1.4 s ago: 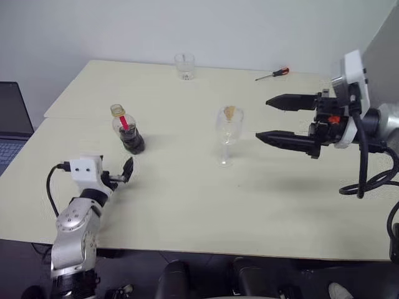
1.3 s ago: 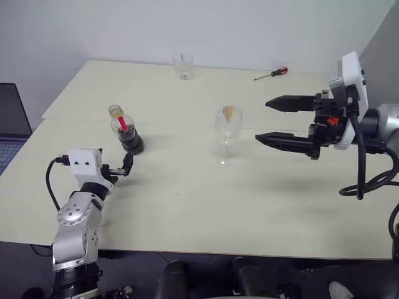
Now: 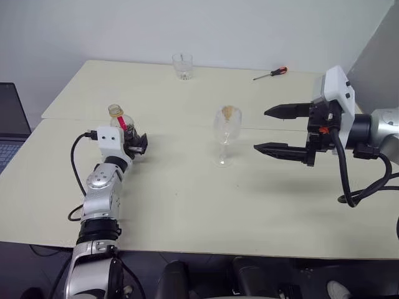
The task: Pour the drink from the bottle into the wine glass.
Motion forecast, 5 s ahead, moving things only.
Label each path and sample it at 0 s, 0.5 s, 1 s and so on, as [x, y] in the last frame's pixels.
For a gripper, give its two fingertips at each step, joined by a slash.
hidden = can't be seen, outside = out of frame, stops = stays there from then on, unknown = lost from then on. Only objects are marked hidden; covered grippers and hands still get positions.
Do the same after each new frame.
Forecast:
plastic drink bottle: [128, 131] [129, 131] [152, 84] [182, 77] [207, 85] [202, 81] [203, 85] stops
left gripper: [119, 132]/[146, 133] [122, 131]/[142, 134] [145, 85]/[162, 91] [176, 70]/[185, 85] [203, 70]/[203, 92] [201, 69]/[196, 90] [202, 72]/[195, 92] [205, 70]/[196, 90] stops
right gripper: [264, 113]/[254, 146] [265, 115]/[254, 147] [281, 124]/[266, 150] [277, 136]/[257, 158] [266, 145]/[242, 163] [261, 147]/[237, 164] [259, 143]/[236, 161] [259, 142]/[236, 160] [260, 139]/[237, 158] [261, 137]/[239, 158] [264, 136]/[241, 156]

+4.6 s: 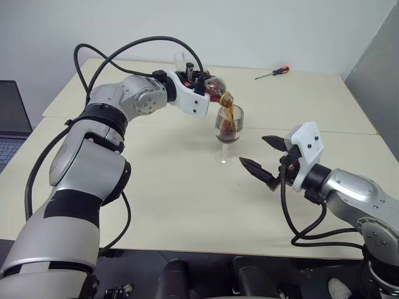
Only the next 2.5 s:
plastic drink bottle: [204, 85] [206, 81] [202, 67] [168, 69] [152, 99] [140, 123]
left gripper: [206, 70]/[198, 91] [206, 67]/[198, 88] [195, 56]/[197, 76] [161, 70]/[179, 77] [146, 99]/[165, 103] [128, 123]/[156, 126]
right gripper: [262, 137]/[239, 158] [264, 136]/[241, 156] [262, 134]/[240, 156] [256, 130]/[235, 155] [246, 128]/[227, 155] [238, 125]/[221, 154]

